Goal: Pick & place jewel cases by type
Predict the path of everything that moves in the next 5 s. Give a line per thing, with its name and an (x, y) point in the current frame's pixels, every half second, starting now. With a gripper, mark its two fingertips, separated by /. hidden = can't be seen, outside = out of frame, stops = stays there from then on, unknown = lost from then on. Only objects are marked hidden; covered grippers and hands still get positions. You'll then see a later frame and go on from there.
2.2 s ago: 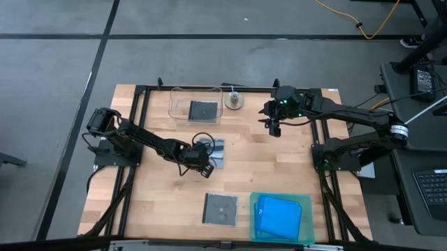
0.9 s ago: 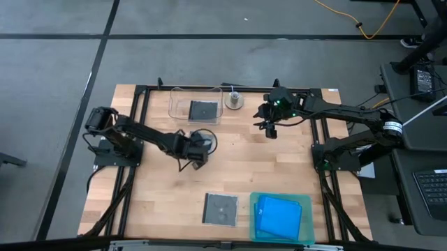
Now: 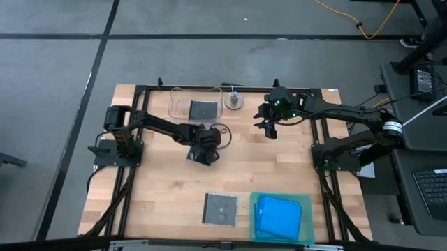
black jewel case with clear lid: (201, 152) (207, 165) (210, 167) (211, 167) (217, 161) (225, 157) stops
robot's left gripper: (213, 147)/(213, 147) (220, 169)/(220, 169) (203, 180)/(203, 180) (192, 180)/(192, 180) (198, 167)/(198, 167) (210, 148)/(210, 148) (202, 154)/(202, 154) (204, 152)/(206, 154) (206, 150)/(212, 154) (210, 152)/(216, 156) (213, 153)/(220, 156)
robot's right gripper: (254, 125)/(254, 118) (253, 125)/(253, 118) (247, 142)/(246, 136) (240, 147)/(239, 145) (240, 150)/(240, 150) (241, 150)/(241, 150) (245, 148)/(245, 148) (250, 149)/(250, 149) (248, 154)/(248, 154) (245, 157)/(245, 157) (244, 157)/(244, 157)

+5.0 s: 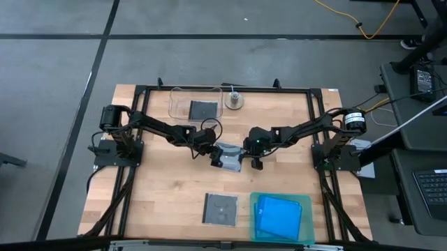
robot's left gripper: (213, 153)/(220, 156) (214, 152)/(220, 155) (215, 152)/(221, 155) (219, 147)/(225, 150) (218, 149)/(223, 152) (219, 150)/(221, 150) (219, 150)/(220, 150) (218, 150)/(221, 151) (221, 151)/(226, 153) (224, 152)/(225, 153) (225, 146)/(226, 147)
robot's right gripper: (244, 157)/(244, 157) (244, 157)/(244, 157) (244, 157)/(244, 157) (243, 157)/(243, 157) (243, 157)/(243, 157) (243, 157)/(243, 157) (243, 157)/(243, 157) (243, 157)/(243, 157) (242, 157)/(242, 156) (243, 157)/(243, 157) (250, 148)/(250, 148)

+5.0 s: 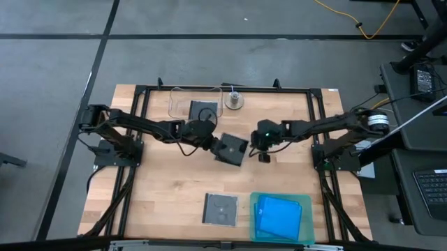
black jewel case with clear lid: (231, 150) (225, 128) (216, 114) (206, 106) (198, 106) (191, 108) (186, 114) (191, 132) (193, 135) (193, 128) (193, 120)
robot's left gripper: (225, 146)/(226, 147) (218, 125)/(218, 125) (208, 114)/(208, 115) (196, 107)/(196, 108) (187, 109)/(188, 110) (179, 109)/(179, 110) (172, 118)/(172, 118) (179, 138)/(179, 139) (180, 140)/(180, 140) (183, 133)/(183, 134) (183, 121)/(183, 122)
robot's right gripper: (250, 148)/(250, 148) (261, 122)/(261, 122) (286, 109)/(286, 109) (310, 105)/(310, 104) (310, 108)/(310, 107) (310, 108)/(310, 107) (310, 106)/(310, 106) (310, 105)/(310, 105) (309, 105)/(309, 105) (308, 106)/(308, 106) (306, 110)/(306, 110)

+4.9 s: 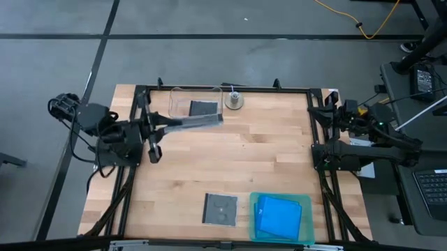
black jewel case with clear lid: (193, 123) (192, 111) (186, 98) (189, 103) (192, 107) (192, 98) (193, 92) (196, 89) (197, 98) (199, 102) (202, 106)
robot's left gripper: (183, 123)/(183, 125) (182, 112)/(182, 113) (174, 100)/(174, 101) (179, 111)/(179, 111) (182, 108)/(182, 108) (181, 94)/(182, 94) (185, 88)/(186, 88) (189, 84)/(190, 84) (192, 94)/(192, 94) (194, 97)/(194, 97) (198, 103)/(199, 102)
robot's right gripper: (307, 109)/(307, 109) (306, 113)/(306, 112) (306, 113)/(306, 113) (306, 117)/(306, 116) (306, 118)/(306, 117) (306, 119)/(306, 118) (307, 121)/(307, 121) stops

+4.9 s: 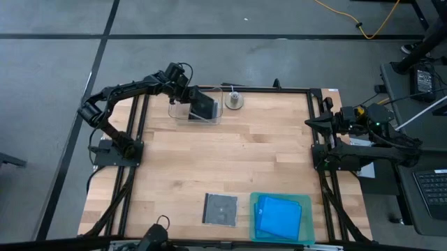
black jewel case with clear lid: (220, 209) (220, 209) (220, 209) (220, 209) (220, 209) (220, 209) (220, 209) (220, 209) (220, 209) (221, 199) (225, 172)
robot's left gripper: (197, 103)/(197, 102) (199, 105)/(201, 104) (192, 108)/(196, 107) (185, 102)/(190, 101) (196, 124)/(197, 127) (199, 156)/(199, 156) (205, 185)/(205, 185) (218, 194)/(217, 194) (216, 200)/(216, 200) (214, 189)/(214, 189) (220, 157)/(220, 157)

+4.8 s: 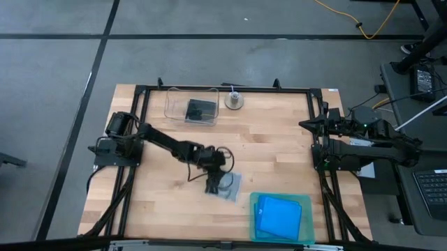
black jewel case with clear lid: (223, 185) (226, 153) (226, 152) (226, 152) (226, 152) (226, 152) (226, 152) (226, 152) (226, 151) (227, 151) (230, 152)
robot's left gripper: (219, 171)/(219, 171) (219, 142)/(219, 142) (228, 135)/(228, 135) (208, 143)/(208, 143) (200, 149)/(202, 150) (201, 149)/(208, 151) (205, 144)/(212, 146) (211, 150)/(217, 151) (213, 149)/(220, 150) (214, 148)/(221, 150) (224, 145)/(230, 147)
robot's right gripper: (298, 124)/(298, 124) (298, 124)/(298, 124) (283, 132)/(283, 132) (269, 145)/(269, 145) (260, 150)/(260, 150) (252, 152)/(252, 151) (243, 153)/(243, 153) stops

